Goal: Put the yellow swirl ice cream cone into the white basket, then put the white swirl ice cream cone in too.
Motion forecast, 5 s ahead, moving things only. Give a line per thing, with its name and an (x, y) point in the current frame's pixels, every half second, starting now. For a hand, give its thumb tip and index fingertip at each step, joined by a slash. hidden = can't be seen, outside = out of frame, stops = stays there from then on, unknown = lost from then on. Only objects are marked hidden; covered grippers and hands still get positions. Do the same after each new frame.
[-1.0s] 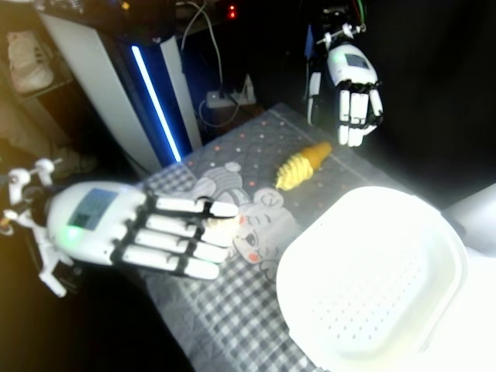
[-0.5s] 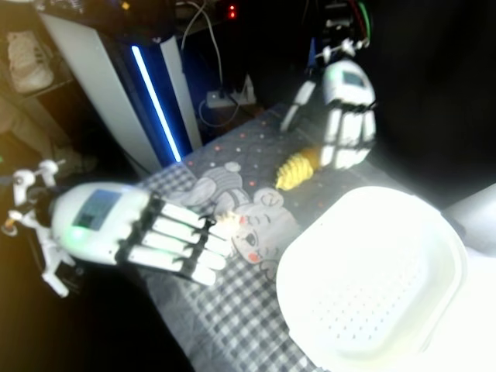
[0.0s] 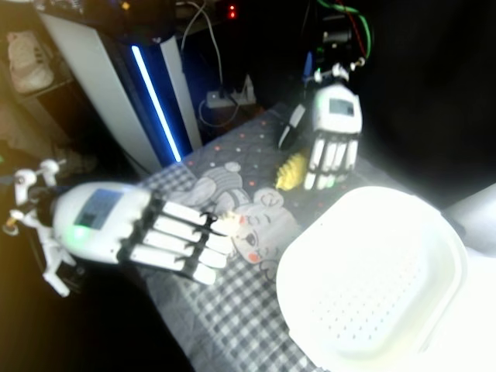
yellow swirl ice cream cone: (302, 166) (301, 167) (359, 163) (375, 213) (377, 230) stops
white swirl ice cream cone: (211, 230) (211, 230) (211, 230) (211, 230) (211, 230) (211, 230) (210, 230) (209, 229) (236, 222) (289, 249) (328, 276)
left robot hand: (184, 216)/(232, 229) (184, 216)/(231, 231) (186, 217)/(232, 234) (194, 213)/(237, 227) (198, 212)/(242, 224) (202, 212)/(245, 222) (201, 216)/(242, 230) (198, 222)/(234, 246) (229, 215)/(274, 236) (285, 234)/(330, 259) (303, 228)/(385, 265)
right robot hand: (281, 148)/(308, 188) (289, 156)/(306, 188) (334, 157)/(380, 189) (351, 203)/(394, 238) (328, 186)/(368, 218) (296, 151)/(337, 179) (286, 137)/(327, 163) (290, 137)/(332, 163) (290, 131)/(332, 154) (290, 125)/(332, 144) (290, 121)/(334, 140)

